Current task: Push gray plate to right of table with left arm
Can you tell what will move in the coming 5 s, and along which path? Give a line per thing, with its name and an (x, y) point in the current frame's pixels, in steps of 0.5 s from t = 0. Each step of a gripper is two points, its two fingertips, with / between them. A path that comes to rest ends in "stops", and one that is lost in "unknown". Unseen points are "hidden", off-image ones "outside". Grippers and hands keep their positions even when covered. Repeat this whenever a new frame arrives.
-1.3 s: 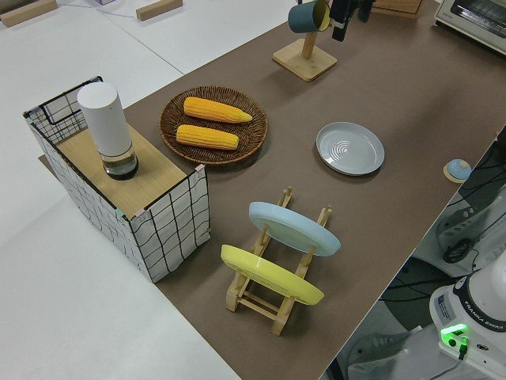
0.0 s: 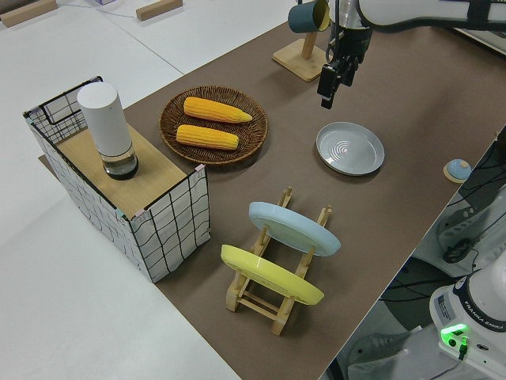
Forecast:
gray plate: (350, 148) (350, 148) (350, 148) (351, 148) (351, 147) (353, 143) (363, 119) (379, 108) (395, 98) (404, 92) (405, 92)
black robot gripper: (326, 107)/(347, 85) (328, 145)/(348, 123) (331, 178)/(349, 156) (334, 175)/(346, 159) (336, 172)/(344, 162) (341, 165)/(345, 160) (357, 142)/(360, 138) (376, 130)/(379, 126) (396, 119)/(398, 116) (406, 116)/(412, 107) (398, 114)/(410, 99)

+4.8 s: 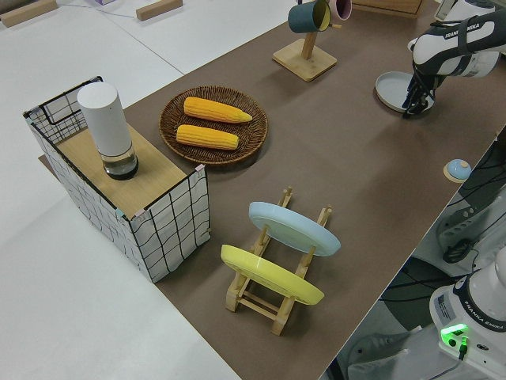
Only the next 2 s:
black robot gripper: (405, 118)/(416, 103) (387, 108)/(400, 93) (369, 99)/(384, 82) (356, 81)/(374, 64) (343, 63)/(365, 45)

